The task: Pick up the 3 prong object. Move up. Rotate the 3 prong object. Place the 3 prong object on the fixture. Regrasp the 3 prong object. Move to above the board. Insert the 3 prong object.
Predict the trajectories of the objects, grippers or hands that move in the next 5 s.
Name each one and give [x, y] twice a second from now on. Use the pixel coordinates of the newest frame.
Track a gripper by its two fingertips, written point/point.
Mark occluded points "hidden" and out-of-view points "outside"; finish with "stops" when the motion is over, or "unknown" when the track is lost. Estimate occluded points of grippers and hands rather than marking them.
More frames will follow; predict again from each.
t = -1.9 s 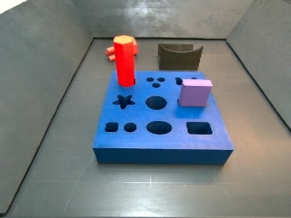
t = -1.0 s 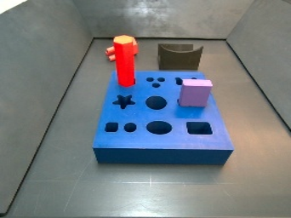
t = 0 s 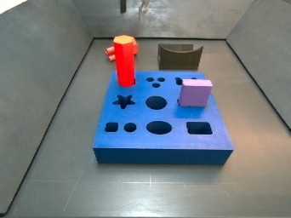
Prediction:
red three-prong object: [124, 50] [124, 50] [124, 50] [124, 50] [123, 51] [123, 51] [123, 51] [124, 51] [126, 51] [124, 49] [120, 37]
gripper: [142, 22]/[125, 15] [140, 32]/[127, 24] [138, 47]/[127, 37] [136, 60]/[127, 49] [134, 57]/[130, 52] [134, 57]/[130, 52] [134, 57]/[130, 52] [134, 57]/[130, 52] [137, 56]/[132, 52] [135, 54]/[131, 49] [132, 44]/[128, 40]

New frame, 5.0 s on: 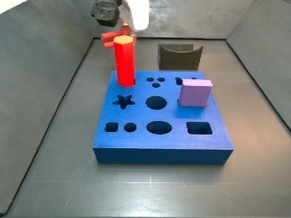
red three-prong object: [120, 37] [113, 36] [114, 35] [116, 34] [118, 34] [120, 34] [122, 37] [123, 42] [124, 46] stops
gripper: [132, 44]/[128, 40] [125, 44]/[122, 39] [124, 44]/[125, 39] [122, 44]/[127, 39] [120, 43]/[128, 39] [119, 43]/[129, 40] [119, 42]/[130, 41] [118, 43]/[129, 43] [119, 55]/[130, 55] [113, 50]/[137, 49] [111, 36]/[137, 35]

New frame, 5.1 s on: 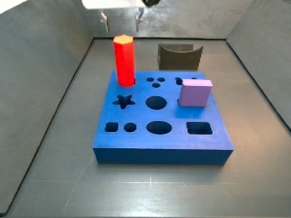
gripper: [111, 32]/[137, 31] [110, 31]/[135, 27] [112, 34]/[133, 27] [115, 35]/[130, 26] [119, 36]/[126, 25] [124, 36]/[122, 25] [128, 35]/[118, 26] [132, 34]/[114, 27] [135, 32]/[111, 29] [136, 30]/[110, 30] [135, 39]/[110, 39]

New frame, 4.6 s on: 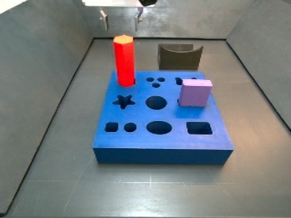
red three-prong object: [124, 47] [124, 47] [124, 47] [123, 43] [122, 32] [122, 21] [123, 12] [124, 4] [134, 7] [148, 10] [162, 3]
gripper: [136, 31]/[110, 30] [135, 42]/[111, 42] [135, 54]/[112, 53] [130, 53]/[119, 53] [130, 41]/[118, 41] [130, 27]/[118, 28] [128, 8]/[116, 8] [132, 8]/[118, 9] [145, 17]/[131, 18] [158, 21]/[143, 22] [172, 10]/[158, 11]

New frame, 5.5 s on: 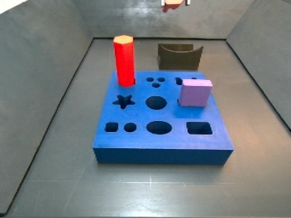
red three-prong object: [172, 1] [182, 4] [180, 18] [179, 36] [180, 42] [180, 45] stops
gripper: [184, 6]/[170, 7] [194, 6]/[179, 7] [190, 23]/[177, 23] [189, 45]/[177, 45] [189, 46]/[177, 46] [200, 35]/[171, 35] [205, 11]/[174, 10] [210, 1]/outside [209, 2]/outside [207, 2]/outside outside

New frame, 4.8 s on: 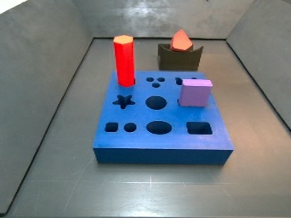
red three-prong object: [180, 45] [180, 45] [180, 45] [180, 45] [180, 45] [180, 45] [180, 45] [181, 37] [185, 20] [189, 5] hidden
gripper: [206, 0]/outside outside outside [200, 3]/[169, 2] [194, 27]/[166, 27] [192, 44]/[165, 44] [192, 49]/[166, 49] [186, 46]/[174, 46] [192, 25]/[178, 25] outside outside

